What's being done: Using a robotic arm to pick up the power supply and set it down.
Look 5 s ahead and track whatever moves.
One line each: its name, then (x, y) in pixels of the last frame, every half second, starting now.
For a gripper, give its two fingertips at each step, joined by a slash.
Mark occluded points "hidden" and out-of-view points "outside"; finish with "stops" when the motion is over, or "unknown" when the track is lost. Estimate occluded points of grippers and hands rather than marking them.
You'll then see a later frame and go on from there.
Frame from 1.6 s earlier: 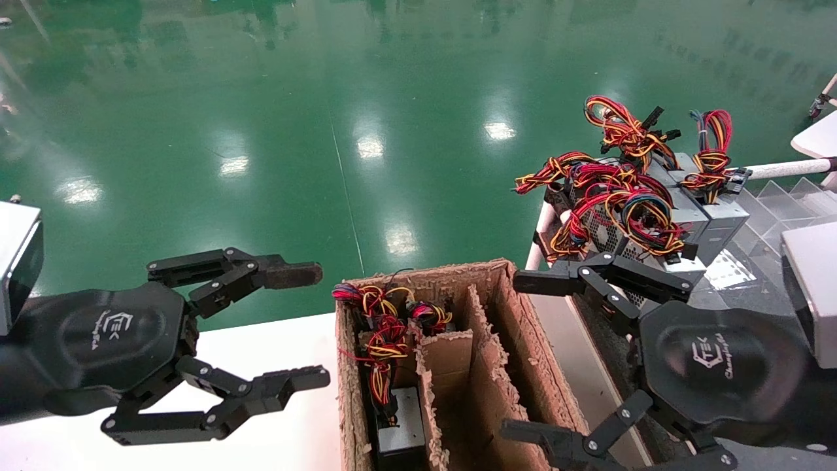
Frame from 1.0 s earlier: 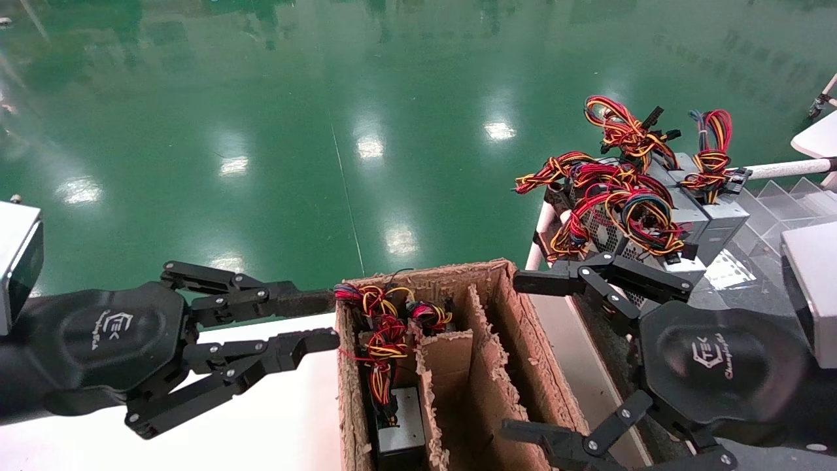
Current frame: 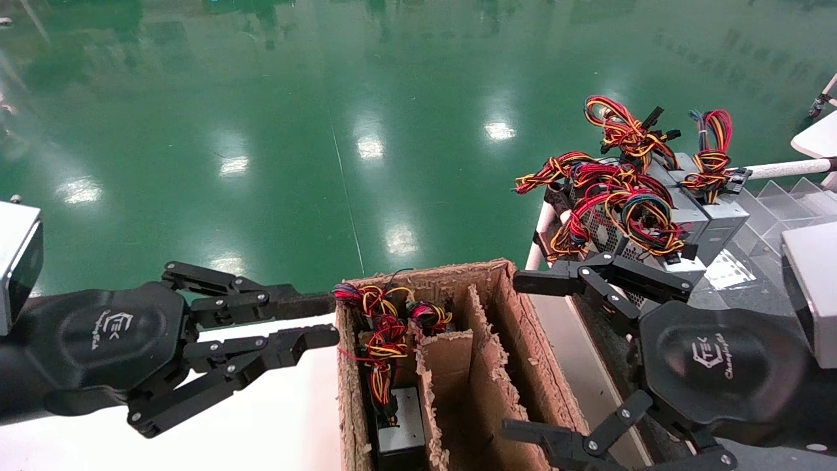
grey power supply with bundled cables: (395, 407) (395, 407) (395, 407) (395, 407) (395, 407) (392, 411) (391, 412) (392, 411) (395, 392) (408, 338) (530, 190)
robot's left gripper: (338, 326)/(337, 308) (334, 348)/(332, 289) (320, 379)/(319, 268) (311, 392)/(312, 260) stops
robot's right gripper: (505, 426)/(513, 309) (476, 404)/(491, 314) (409, 417)/(430, 353) (388, 399)/(413, 344) (370, 390)/(396, 338) (364, 384)/(387, 342) (369, 373)/(380, 353) (374, 364)/(377, 358) (383, 333)/(385, 328) (432, 226)/(434, 222) (571, 51)/(573, 48)

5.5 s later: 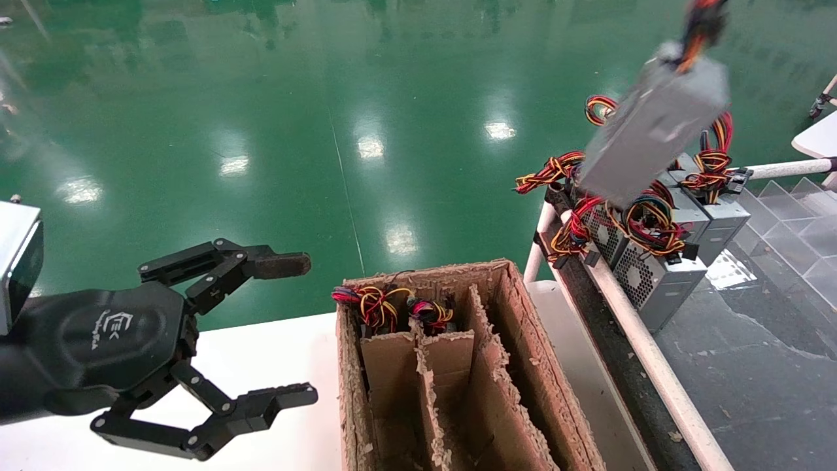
grey power supply with bundled cables: (657, 115) (789, 132) (806, 241) (769, 272) (726, 280) (701, 283) (711, 278) (723, 270) (714, 265) (704, 261) (697, 257)
robot's right gripper: outside outside outside outside (783, 164)/(786, 162) (748, 169)/(750, 168) (762, 164)/(765, 163) (746, 150)/(750, 149) (720, 144)/(723, 143) (714, 154)/(719, 152) (716, 158)/(733, 151)

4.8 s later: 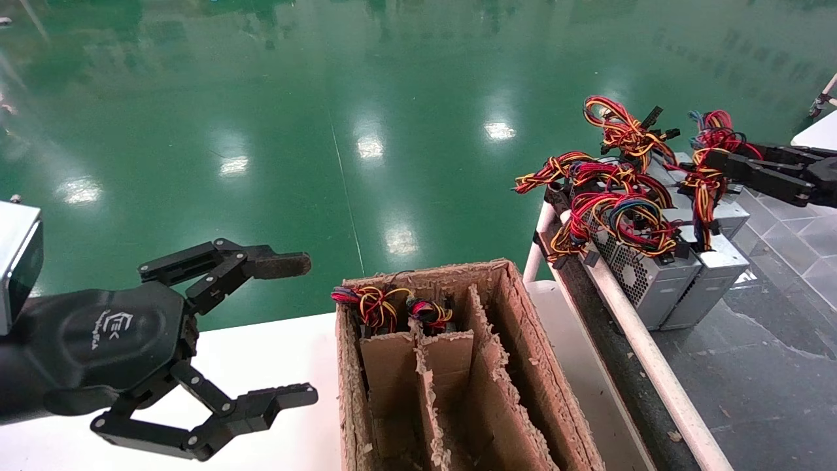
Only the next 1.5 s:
robot's right gripper: (714, 159)/(725, 154) (717, 157)/(743, 146) (716, 146)/(753, 123) (671, 167)/(705, 131)

